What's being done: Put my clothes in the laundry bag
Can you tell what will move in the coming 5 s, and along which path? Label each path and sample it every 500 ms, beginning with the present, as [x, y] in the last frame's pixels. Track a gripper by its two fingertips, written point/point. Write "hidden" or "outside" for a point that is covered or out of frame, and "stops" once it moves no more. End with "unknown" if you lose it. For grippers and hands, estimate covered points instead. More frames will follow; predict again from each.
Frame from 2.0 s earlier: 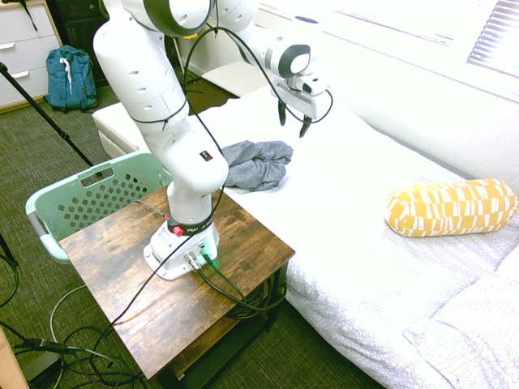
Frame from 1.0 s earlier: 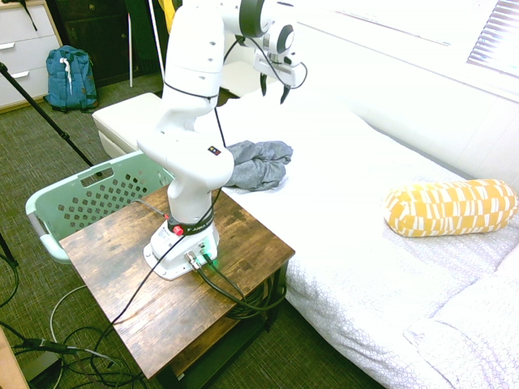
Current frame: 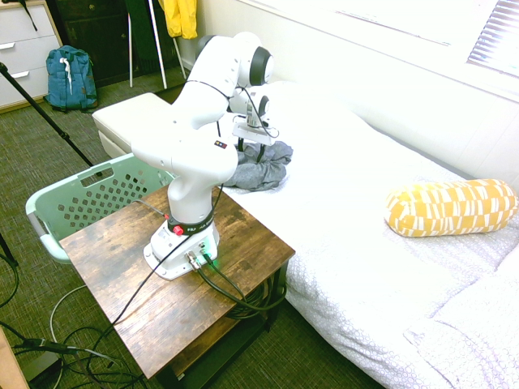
large gray garment: [253, 166] [253, 168] [253, 168] [253, 168] [253, 169] [254, 164] [250, 134] [205, 130] [129, 161] [128, 166] hidden
small blue-gray garment: [264, 152] [264, 152] [264, 152] [264, 152] [264, 152] [264, 152] [264, 152] [260, 151] [244, 160] stops
robot gripper: [240, 157]/[257, 163] [239, 166]/[259, 169] [240, 166]/[255, 169] [243, 166]/[253, 169] [244, 166]/[252, 169] [248, 150]/[256, 152] [246, 84]/[254, 88] [187, 78]/[196, 79] [111, 128]/[123, 129] [109, 135]/[126, 135] [124, 123]/[151, 122]

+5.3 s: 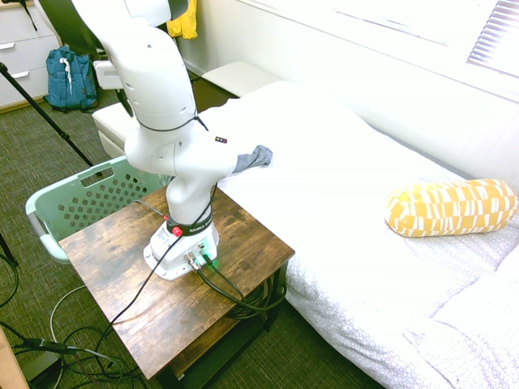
small blue-gray garment: [244, 160] [244, 160] [244, 160] [244, 160] [244, 160] [244, 160] [244, 160] [244, 159] [240, 152] [216, 132] [171, 136]
robot gripper: [131, 117]/[164, 114] [180, 106]/[204, 111] [221, 134]/[239, 139] [223, 144]/[239, 151] [224, 155]/[239, 163] [227, 163]/[239, 170] [231, 165]/[238, 169] [234, 161]/[239, 164] [232, 144]/[237, 146] [212, 111]/[216, 112] [159, 108]/[165, 109]

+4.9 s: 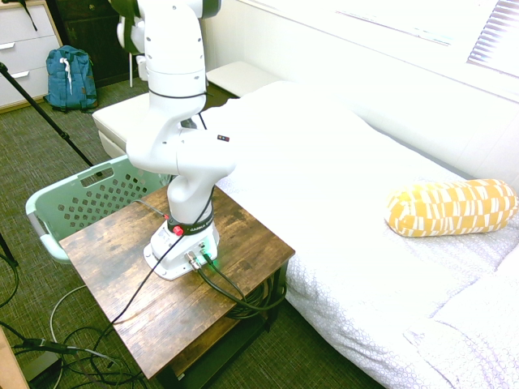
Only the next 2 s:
small blue-gray garment: [176, 131] [139, 166] hidden hidden hidden
robot gripper: [165, 102]/[171, 103] [121, 145]/[127, 145] [124, 132]/[138, 130] [130, 114]/[153, 112] [134, 101]/[165, 99]

